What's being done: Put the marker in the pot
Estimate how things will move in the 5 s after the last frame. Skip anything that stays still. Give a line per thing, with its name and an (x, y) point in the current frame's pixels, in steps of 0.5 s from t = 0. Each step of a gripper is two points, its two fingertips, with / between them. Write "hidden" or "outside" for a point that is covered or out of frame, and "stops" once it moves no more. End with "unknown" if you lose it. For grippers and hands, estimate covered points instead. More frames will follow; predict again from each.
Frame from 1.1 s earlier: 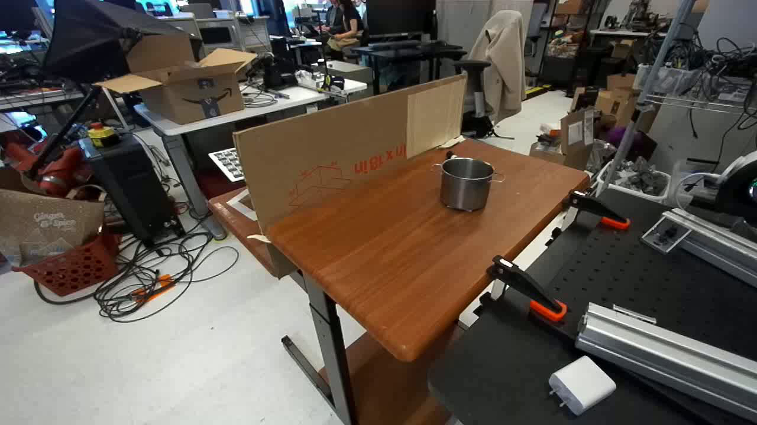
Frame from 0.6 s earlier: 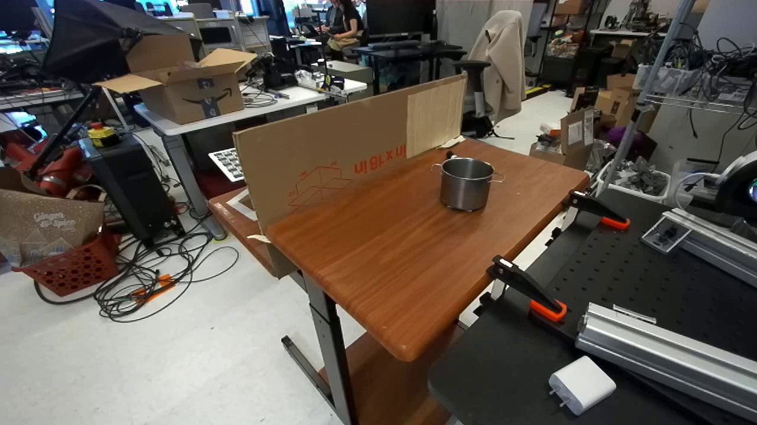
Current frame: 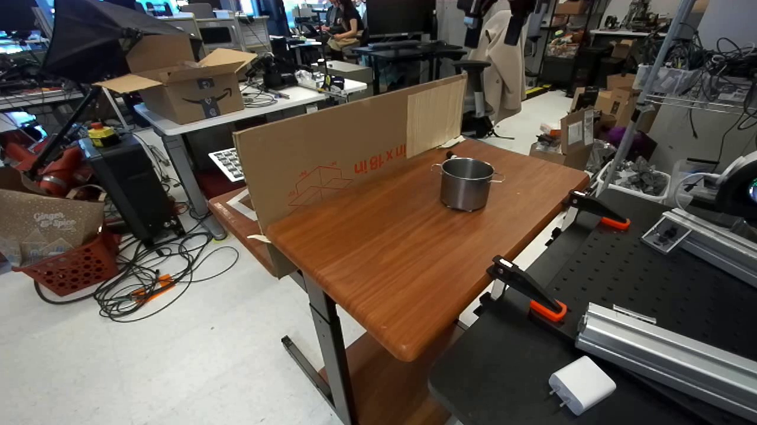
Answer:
black and white marker: (459, 166) (459, 166) (459, 166) (459, 166) (459, 166) (460, 162) (460, 148) (462, 138) (462, 139) (461, 139) (460, 162)
gripper: (510, 43)/(473, 47) (496, 86)/(459, 87) (480, 116)/(444, 116) (479, 142)/(444, 142) (472, 159)/(445, 160) (460, 158)/(452, 158) (456, 141)/(449, 141) (462, 118)/(454, 118) (468, 110)/(460, 111) (453, 122)/(446, 123) (448, 145)/(441, 147)

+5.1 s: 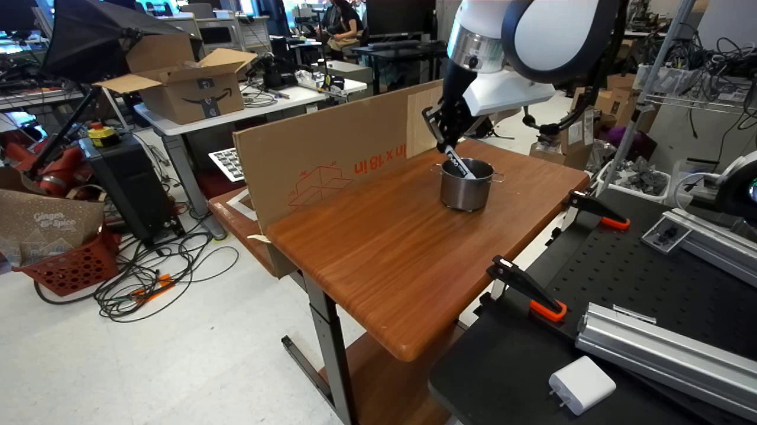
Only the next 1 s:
gripper: (448, 147)/(441, 149) (454, 148)/(435, 154) (462, 138)/(425, 148)

